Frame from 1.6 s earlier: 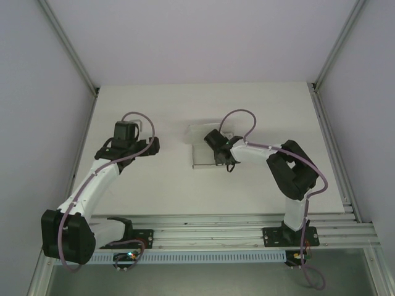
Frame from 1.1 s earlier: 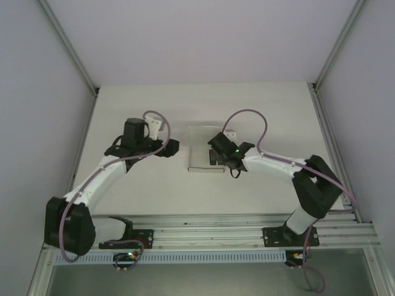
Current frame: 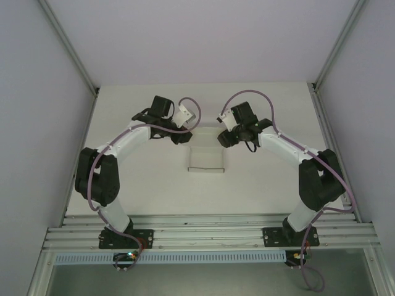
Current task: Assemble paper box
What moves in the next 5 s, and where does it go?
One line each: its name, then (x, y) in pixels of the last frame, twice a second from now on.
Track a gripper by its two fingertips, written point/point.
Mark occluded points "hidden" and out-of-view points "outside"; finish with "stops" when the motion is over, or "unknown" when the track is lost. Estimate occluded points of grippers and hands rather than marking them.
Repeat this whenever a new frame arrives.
white paper box: (206, 150) (207, 145) (205, 138) (204, 134) (202, 135) (202, 140) (203, 145) (203, 149) (204, 152) (204, 154) (205, 155)
robot's left gripper: (189, 132)/(192, 135) (190, 132)/(190, 132) (187, 122)/(187, 122) (187, 120)/(188, 120) (188, 134)/(188, 134) (188, 143)/(195, 144) (182, 146)/(202, 152) (174, 134)/(196, 139) (172, 132)/(193, 134) (180, 142)/(198, 143) (190, 147)/(195, 146)
robot's right gripper: (220, 136)/(229, 129) (227, 132)/(228, 132) (223, 125)/(223, 125) (219, 122)/(219, 122) (218, 138)/(219, 138) (216, 152)/(220, 152) (209, 160)/(227, 156) (209, 154)/(231, 147) (211, 135)/(233, 132) (211, 150)/(231, 148) (212, 151)/(232, 149)

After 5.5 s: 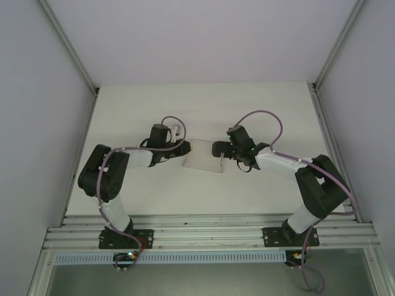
white paper box: (205, 156) (201, 153) (201, 148) (210, 141) (219, 134) (220, 134) (219, 135) (214, 140) (204, 151) (200, 158) (200, 159)
robot's left gripper: (190, 145)/(192, 145) (184, 143)/(184, 143) (183, 144)/(184, 143) (182, 135)/(195, 134) (203, 134)/(214, 155) (204, 134)/(213, 156) (206, 134)/(211, 146) (205, 138)/(208, 147) (193, 148)/(195, 156) (188, 155)/(191, 164) (188, 152)/(192, 168)
robot's right gripper: (215, 146)/(235, 148) (213, 146)/(230, 151) (204, 143)/(213, 147) (209, 140)/(215, 144) (229, 125)/(234, 130) (227, 129)/(230, 137) (227, 130)/(230, 138) (226, 127)/(231, 146) (240, 120)/(249, 132) (229, 134)/(244, 137) (223, 144)/(237, 140)

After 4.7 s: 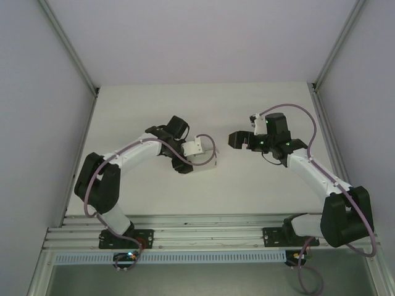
robot's left gripper: (188, 153)/(191, 167) (188, 151)/(192, 168) (188, 153)/(191, 166) (189, 153)/(192, 164) (190, 153)/(192, 164) (190, 152)/(193, 162) (192, 152)/(194, 162) (192, 152)/(195, 161) (189, 141)/(198, 161) (172, 142)/(185, 151) (175, 154)/(181, 157)
robot's right gripper: (228, 138)/(244, 138) (219, 145)/(229, 140) (212, 145)/(219, 139) (215, 143)/(220, 140) (216, 144)/(219, 142) (215, 144)/(215, 144) (217, 147)/(217, 147) stops

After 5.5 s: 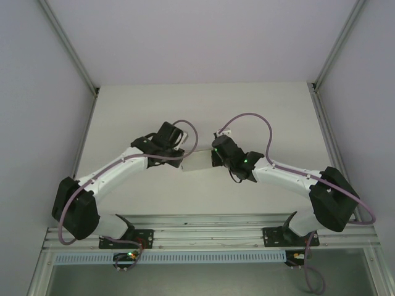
robot's left gripper: (177, 153)/(179, 154) (179, 152)/(179, 152) (182, 152)/(182, 152) (182, 157)/(182, 157) (179, 158)/(183, 158) (173, 156)/(188, 159) (162, 145)/(184, 147) (168, 157)/(187, 157) (170, 157)/(188, 157) (170, 143)/(189, 144) (144, 134)/(165, 133)
robot's right gripper: (216, 149)/(216, 149) (216, 150)/(216, 150) (216, 150)/(216, 150) (217, 151)/(217, 151) (215, 155)/(221, 154) (205, 157)/(224, 152) (215, 141)/(237, 140) (214, 150)/(235, 150) (215, 150)/(234, 150) (205, 145)/(226, 141) (188, 158)/(195, 137)

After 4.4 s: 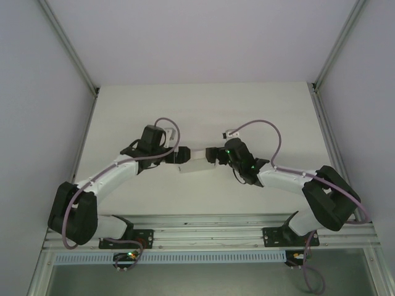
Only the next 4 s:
white paper box: (197, 160) (197, 159) (196, 158) (197, 155) (201, 152) (204, 151) stops
robot's left gripper: (169, 150)/(188, 151) (151, 133)/(172, 132) (134, 146)/(156, 144) (133, 148)/(155, 145) (129, 147)/(152, 143) (129, 148)/(151, 144) (129, 146)/(151, 143) (116, 141)/(138, 138) (110, 142)/(132, 138)
robot's right gripper: (209, 147)/(229, 145) (189, 152)/(200, 133) (190, 165)/(190, 145) (195, 165)/(194, 155) (199, 144)/(200, 136) (203, 160)/(202, 140) (204, 166)/(205, 143) (250, 129)/(272, 122) (259, 142)/(280, 140)

